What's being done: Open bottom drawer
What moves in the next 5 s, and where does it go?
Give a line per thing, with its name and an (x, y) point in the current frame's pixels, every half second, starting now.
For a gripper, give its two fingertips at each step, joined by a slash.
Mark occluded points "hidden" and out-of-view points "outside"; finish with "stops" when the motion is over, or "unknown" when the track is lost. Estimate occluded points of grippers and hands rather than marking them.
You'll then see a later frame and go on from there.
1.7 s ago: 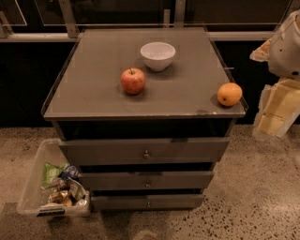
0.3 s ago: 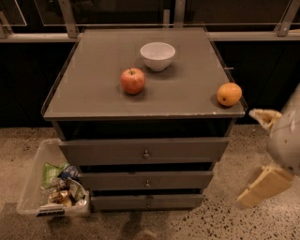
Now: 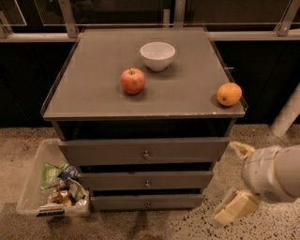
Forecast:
robot gripper: (230, 144)/(214, 222) (229, 151)/(212, 224) (228, 158)/(210, 222) (226, 168)/(207, 219) (223, 178)/(206, 223) (223, 185)/(206, 226) (218, 188)/(202, 226) (209, 190)/(196, 225) (206, 192)/(193, 225) (206, 193)/(192, 225) (201, 193)/(188, 223)

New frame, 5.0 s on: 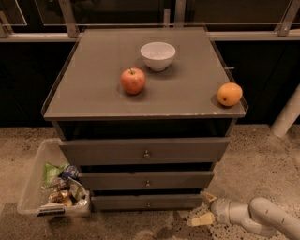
robot gripper: (201, 193)/(188, 223) (199, 193)/(186, 222) (198, 197)/(184, 224) (193, 197)/(181, 224) (190, 195)/(179, 222) (189, 192)/(178, 218) (187, 190)/(176, 214) (187, 189)/(175, 212) (187, 190)/(175, 214) (187, 192)/(176, 217) (187, 193)/(176, 219)

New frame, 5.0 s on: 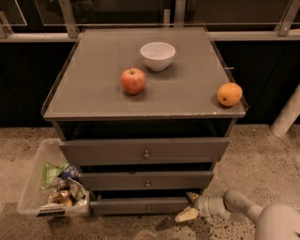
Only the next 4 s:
gray bottom drawer: (148, 204) (148, 205) (148, 206) (148, 206) (148, 206) (148, 207) (148, 210) (148, 213) (148, 215)
robot gripper: (187, 193)/(176, 219) (187, 194)/(176, 220) (187, 195)/(177, 221) (185, 192)/(175, 218) (183, 194)/(173, 219) (181, 195)/(172, 220) (183, 200)/(173, 226) (186, 207)/(175, 232) (189, 212)/(177, 235)

